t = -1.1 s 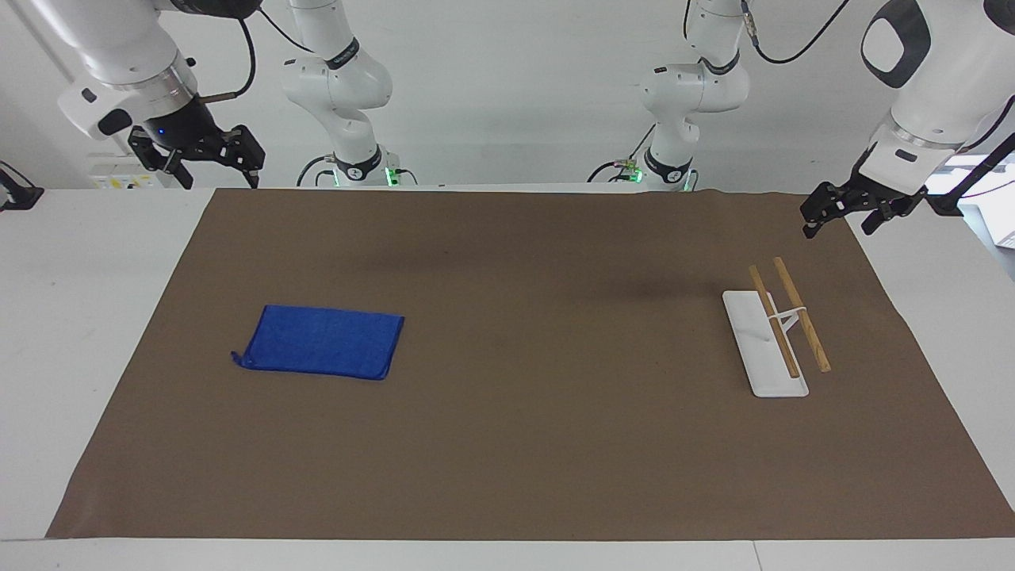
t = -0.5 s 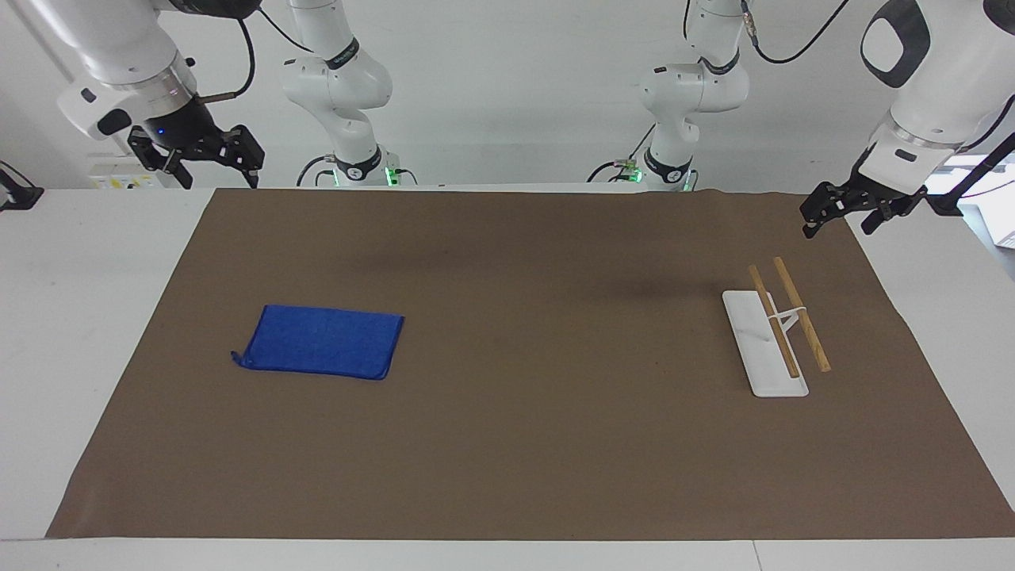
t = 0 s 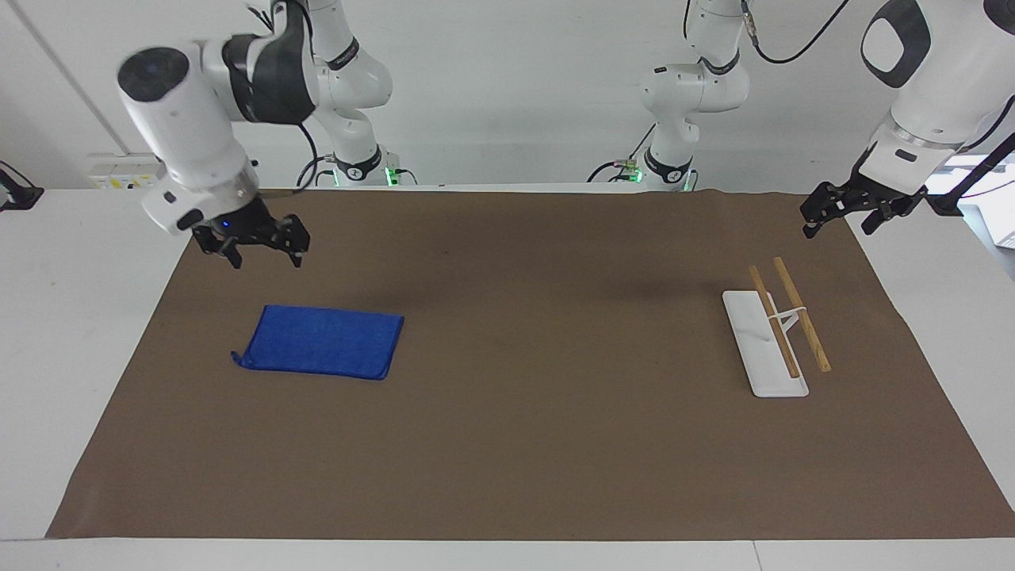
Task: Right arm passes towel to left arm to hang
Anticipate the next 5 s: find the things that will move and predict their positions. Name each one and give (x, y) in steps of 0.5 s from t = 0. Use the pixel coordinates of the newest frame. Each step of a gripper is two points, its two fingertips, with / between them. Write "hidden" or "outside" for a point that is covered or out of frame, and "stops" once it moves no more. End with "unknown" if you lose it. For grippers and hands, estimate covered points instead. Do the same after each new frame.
blue towel: (322, 341) (322, 341) (322, 341) (321, 341) (319, 342) (340, 336) (426, 316) (540, 285) (604, 276) stops
robot's left gripper: (812, 234)/(866, 230) (812, 234)/(866, 230) (812, 234)/(866, 230) (812, 234)/(866, 230) (812, 234)/(866, 230) (812, 234)/(866, 230) (808, 233)/(863, 230) (796, 236)/(843, 223) (707, 288)/(723, 261) (669, 302)/(676, 272) (653, 298)/(659, 276)
robot's right gripper: (242, 265)/(298, 264) (299, 321)/(345, 319) (301, 329)/(341, 328) (307, 332)/(342, 331) (315, 334)/(328, 333) (321, 328)/(325, 327) (412, 297)/(416, 298) (537, 270)/(540, 272) (600, 258)/(602, 260) stops

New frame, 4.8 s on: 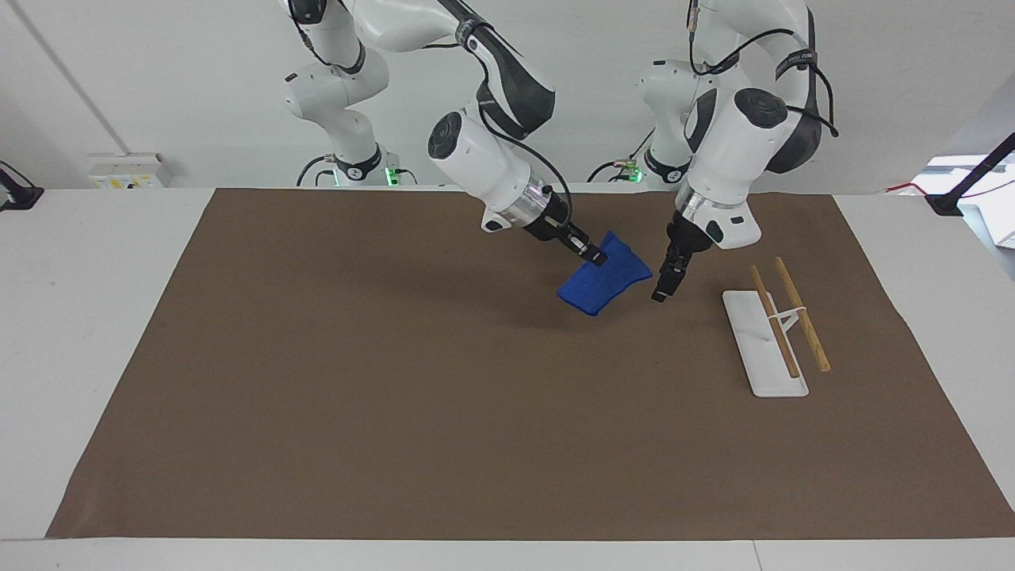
blue towel: (604, 276) (604, 276) (601, 276) (599, 276) (599, 276) (599, 275) (599, 276) (647, 297) (744, 311) (799, 312) (794, 320)
robot's left gripper: (659, 299)/(665, 275) (650, 297)/(657, 275) (646, 296)/(653, 274) (641, 290)/(649, 268) (637, 284)/(644, 266) (641, 277)/(641, 277) (642, 278)/(642, 278) (672, 266)/(672, 265) (800, 274)/(800, 273) (893, 280)/(893, 280) (876, 301)/(881, 293)
robot's right gripper: (600, 259)/(602, 261) (600, 259)/(602, 261) (599, 259)/(602, 262) (599, 260)/(601, 262) (599, 260)/(601, 262) (598, 260)/(600, 262) (598, 258)/(602, 262) (529, 273)/(570, 279) (362, 276)/(417, 276) (214, 182)/(278, 184) (208, 179)/(269, 181)

